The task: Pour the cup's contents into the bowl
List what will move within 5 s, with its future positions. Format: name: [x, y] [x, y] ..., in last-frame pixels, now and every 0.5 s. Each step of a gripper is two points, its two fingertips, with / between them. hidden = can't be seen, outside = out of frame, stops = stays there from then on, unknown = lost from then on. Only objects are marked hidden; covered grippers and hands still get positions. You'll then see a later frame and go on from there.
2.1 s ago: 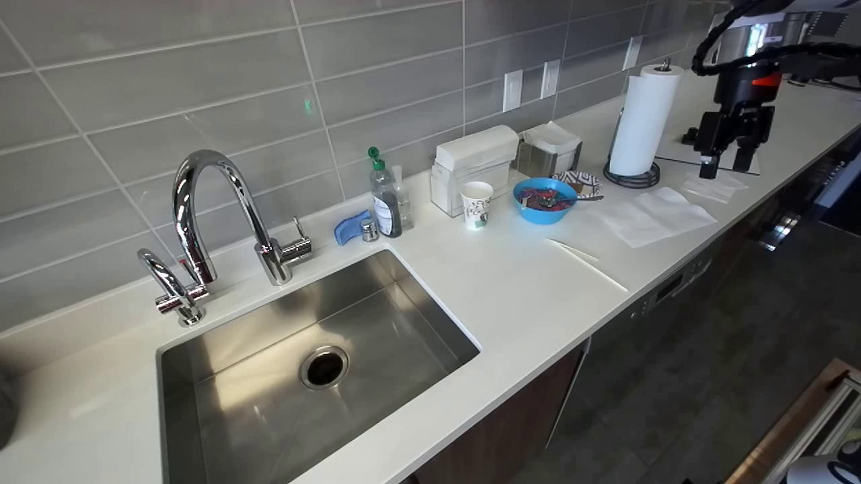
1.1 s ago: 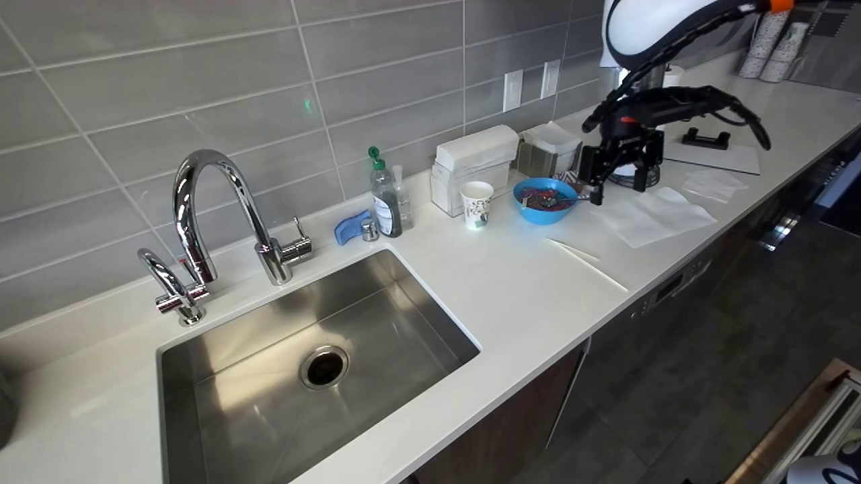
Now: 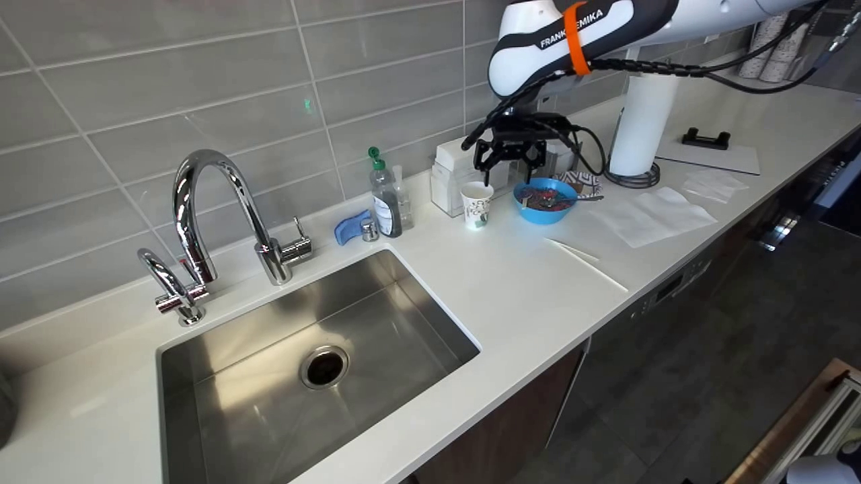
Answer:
white patterned paper cup: [476, 206] [476, 206] [476, 206] [476, 206] [476, 206] [476, 206] [477, 206] [479, 203] [481, 188] [484, 181] [490, 180]
gripper: [526, 182]/[489, 184] [524, 181]/[487, 183] [505, 190]/[470, 191] [492, 192]/[459, 193] [482, 192]/[455, 193] [474, 197]/[457, 198] [467, 200]/[463, 201] [468, 197]/[466, 197] [470, 178]/[468, 178] [471, 165]/[469, 164] [483, 165]/[481, 165]

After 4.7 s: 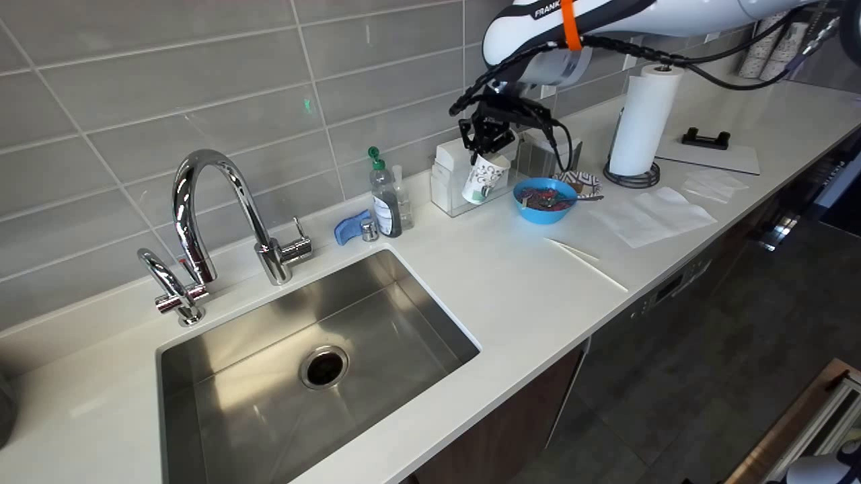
white patterned paper cup: [484, 179] [491, 180] [490, 182] [498, 176] [507, 170] [517, 164] [521, 156] [523, 148] [527, 148] stops
gripper: [475, 164]/[473, 164] [482, 165]/[480, 165] [482, 167]/[480, 166] [494, 161]/[493, 160] [506, 154]/[505, 153] [519, 148]/[518, 146] [524, 141]/[524, 139] [529, 133]/[529, 131] [534, 134]/[534, 132] stops

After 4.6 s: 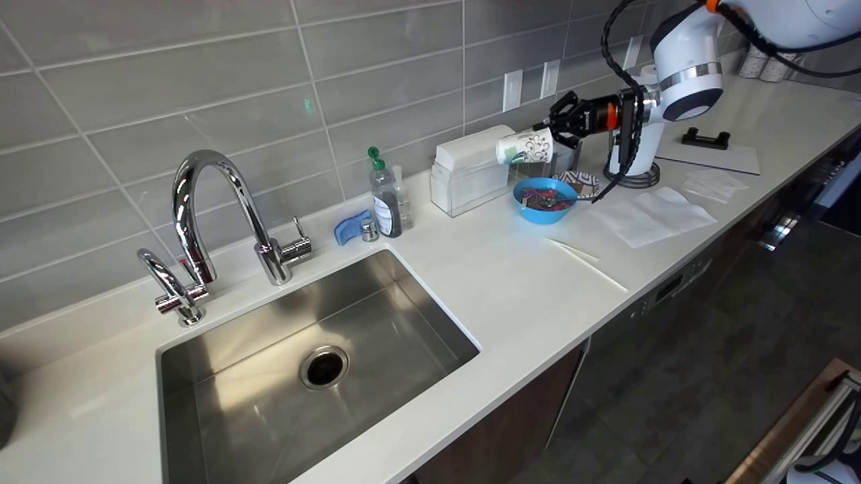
gripper: [533, 133]/[533, 132] [539, 138]/[539, 136] [547, 140]/[547, 138] [546, 147]/[546, 145] [544, 149]/[544, 147] [541, 151]/[542, 149] [541, 148]/[541, 146] [540, 142]/[540, 140] stops

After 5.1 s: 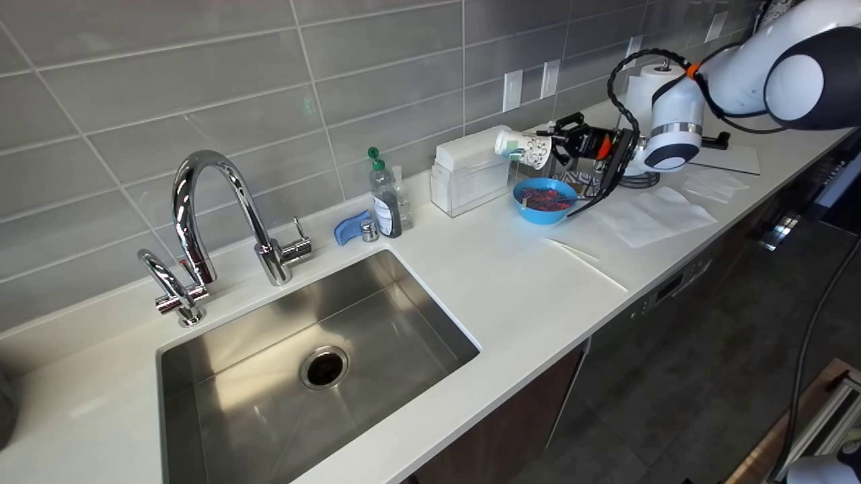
white patterned paper cup: [525, 148] [516, 147] [496, 160] [469, 182] [476, 209] [483, 221] [487, 223] [481, 226] [477, 230] stops
gripper: [536, 138]/[536, 136] [527, 133]/[527, 131] [503, 145]/[502, 143] [464, 166]/[463, 165] [464, 200]/[462, 199] [477, 212]/[475, 212] [480, 212]/[478, 212] [469, 218]/[467, 218] [469, 223]/[465, 225] [473, 207]/[452, 215] [471, 165]/[438, 175]

